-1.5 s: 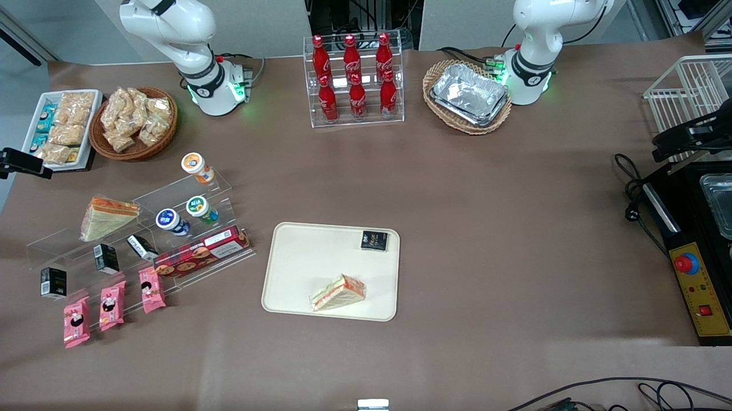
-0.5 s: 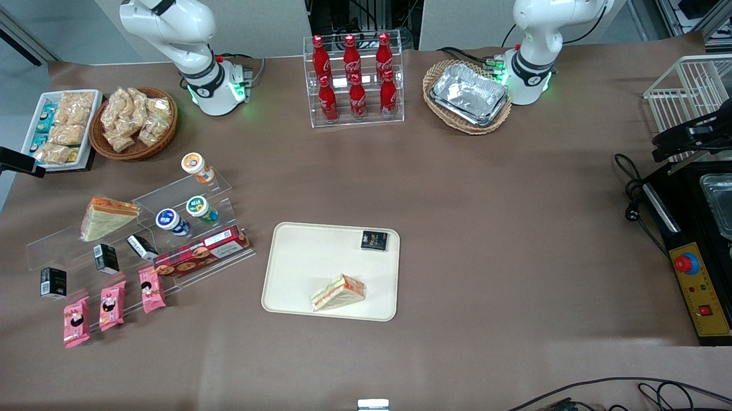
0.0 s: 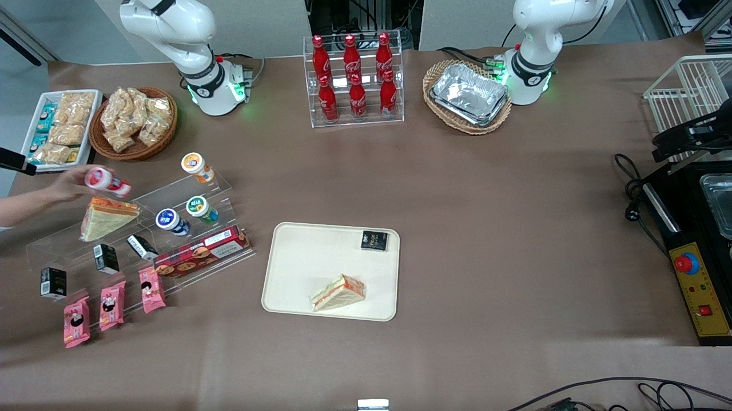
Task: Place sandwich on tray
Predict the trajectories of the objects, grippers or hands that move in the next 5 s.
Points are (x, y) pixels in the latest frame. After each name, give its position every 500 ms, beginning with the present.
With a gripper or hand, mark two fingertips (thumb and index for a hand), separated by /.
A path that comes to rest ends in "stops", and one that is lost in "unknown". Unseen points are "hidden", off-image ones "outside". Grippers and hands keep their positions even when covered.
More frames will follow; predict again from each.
wrapped triangle sandwich: (340, 293) (340, 291) (341, 290) (342, 288) (338, 296) (183, 272) hidden hidden hidden hidden hidden
small bottle with red lid: (106, 182) (119, 184) (132, 186) (144, 188) stops
reacher tool with green handle: hidden hidden hidden (178, 302) (174, 307) (82, 292) hidden hidden hidden hidden hidden
human hand: (94, 191)/(105, 169) (68, 232)/(82, 223) (42, 273)/(59, 277) (17, 312)/(37, 328) (16, 311)/(31, 327) outside outside outside outside outside outside
gripper: outside/(35, 171) (0, 172)/(38, 174) outside/(33, 172) outside/(25, 170) outside/(24, 168) (2, 171)/(41, 172) (3, 168)/(46, 166) (3, 160)/(47, 157) (5, 145)/(47, 143) (11, 145)/(51, 151) (8, 155)/(49, 160)

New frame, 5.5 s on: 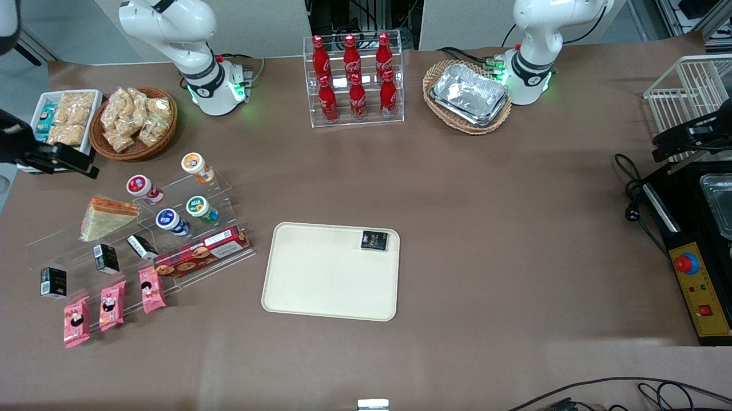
gripper: (56, 169)/(95, 174) (65, 177)/(104, 181) (53, 182)/(94, 188) (46, 183)/(88, 190) (16, 179)/(51, 196) (22, 167)/(41, 198) (46, 183)/(58, 216) (62, 193)/(73, 224) (85, 192)/(95, 220) (96, 195)/(106, 222) (94, 204)/(103, 222)

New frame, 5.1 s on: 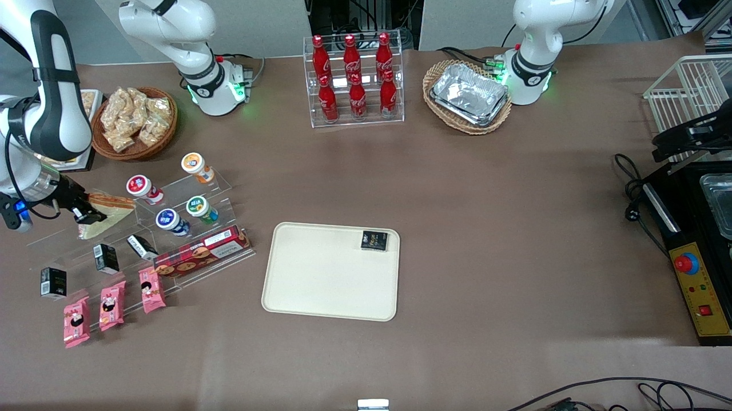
wrapped triangle sandwich: (103, 213) (74, 213) (86, 221) (147, 229) (226, 234) (294, 236) (323, 238) (328, 245) (325, 263) (320, 281) (319, 285)
gripper: (96, 207)/(102, 220) (78, 212)/(82, 219) (63, 217)/(66, 223) (140, 224)/(143, 231) (220, 232)/(221, 239) (293, 235)/(293, 241) (325, 234)/(325, 241) (330, 240)/(330, 246) (325, 264)/(325, 269) (320, 281)/(319, 287) (319, 279)/(317, 300)

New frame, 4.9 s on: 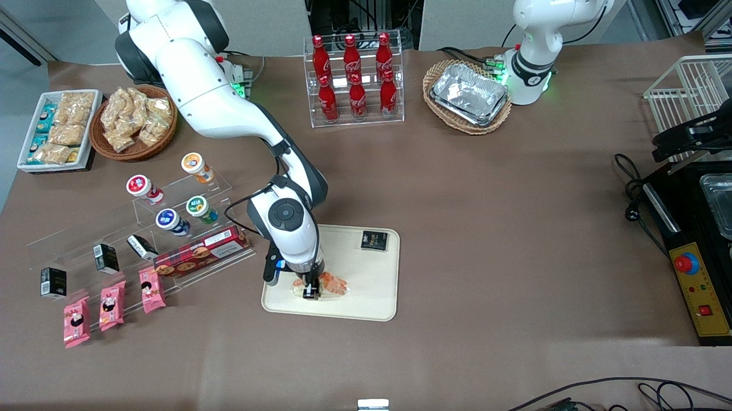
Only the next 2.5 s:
gripper: (320, 280)/(318, 297) (315, 274)/(314, 305) (284, 240)/(296, 272) (217, 208)/(246, 232) (139, 179)/(179, 191) (63, 180)/(108, 184)

